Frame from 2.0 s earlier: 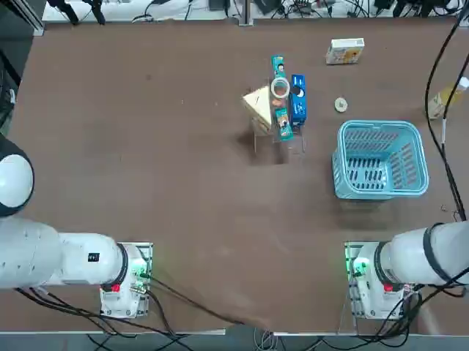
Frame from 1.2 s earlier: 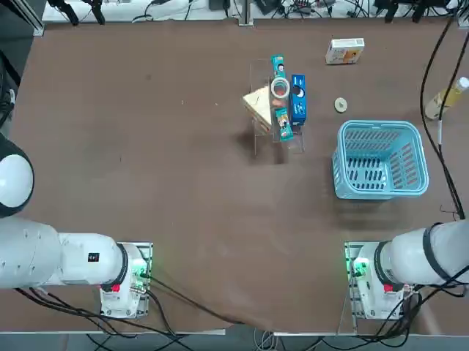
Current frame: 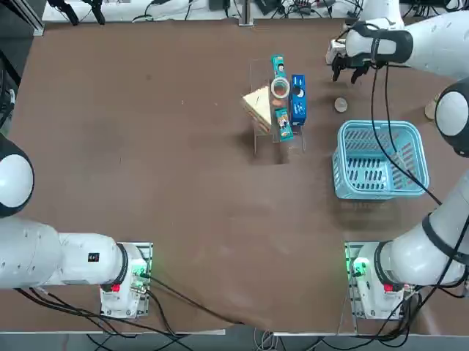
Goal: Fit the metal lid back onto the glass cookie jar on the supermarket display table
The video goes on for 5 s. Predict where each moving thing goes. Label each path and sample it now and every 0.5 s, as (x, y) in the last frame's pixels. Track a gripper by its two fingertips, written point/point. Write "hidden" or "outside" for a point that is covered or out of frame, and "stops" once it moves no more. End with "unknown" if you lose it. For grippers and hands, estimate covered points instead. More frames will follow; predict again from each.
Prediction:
small round metal lid: (341, 105) (341, 105) (341, 105) (341, 105) (341, 105) (341, 105) (341, 105) (341, 105) (341, 105) (342, 96) (345, 73)
right gripper: (335, 80)/(353, 83) (332, 93)/(350, 95) (330, 100)/(348, 102) (330, 101)/(348, 103) (331, 100)/(350, 102) (332, 101)/(350, 102) (333, 102)/(351, 104) (333, 103)/(350, 105) (337, 105)/(346, 106) (339, 96)/(346, 97) (341, 72)/(349, 73)

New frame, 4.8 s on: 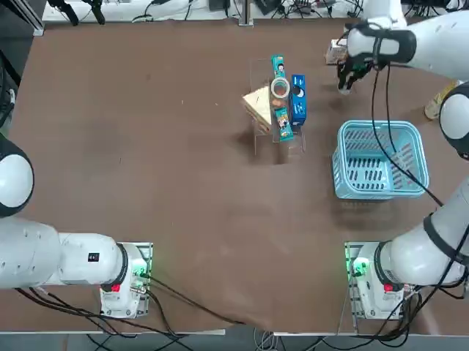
small round metal lid: (344, 88) (346, 58) (325, 58) (306, 60) (290, 68) (281, 80) (280, 86) stops
right gripper: (341, 88)/(348, 88) (341, 56)/(350, 59) (321, 56)/(330, 59) (302, 58)/(310, 61) (286, 65)/(294, 69) (277, 78)/(286, 82) (277, 84)/(285, 88) stops

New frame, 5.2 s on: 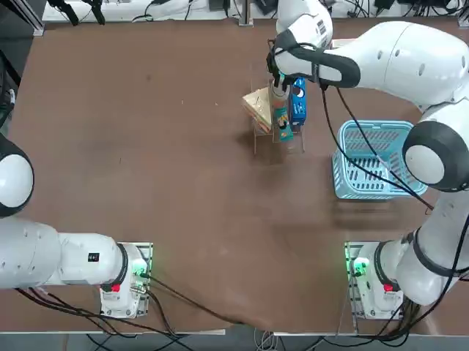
right gripper: (276, 86)/(284, 91) (276, 87)/(284, 91) (276, 87)/(284, 91) (276, 88)/(284, 92) (275, 87)/(284, 92) (275, 83)/(286, 89) (280, 72)/(293, 78) (301, 50)/(315, 59) (336, 42)/(355, 46) (366, 42)/(394, 39) (389, 37)/(419, 31)

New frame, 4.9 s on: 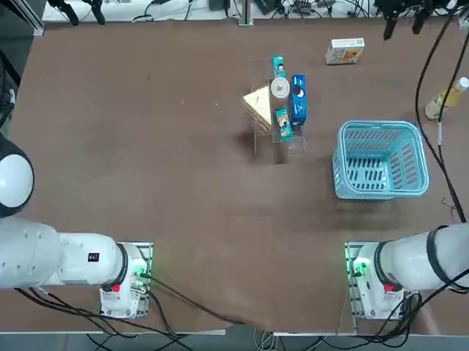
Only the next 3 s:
right gripper: (386, 39)/(415, 33) (398, 32)/(428, 26) (406, 25)/(437, 19) (406, 17)/(436, 12) (404, 12)/(434, 9) (401, 10)/(431, 7) (399, 7)/(429, 5)

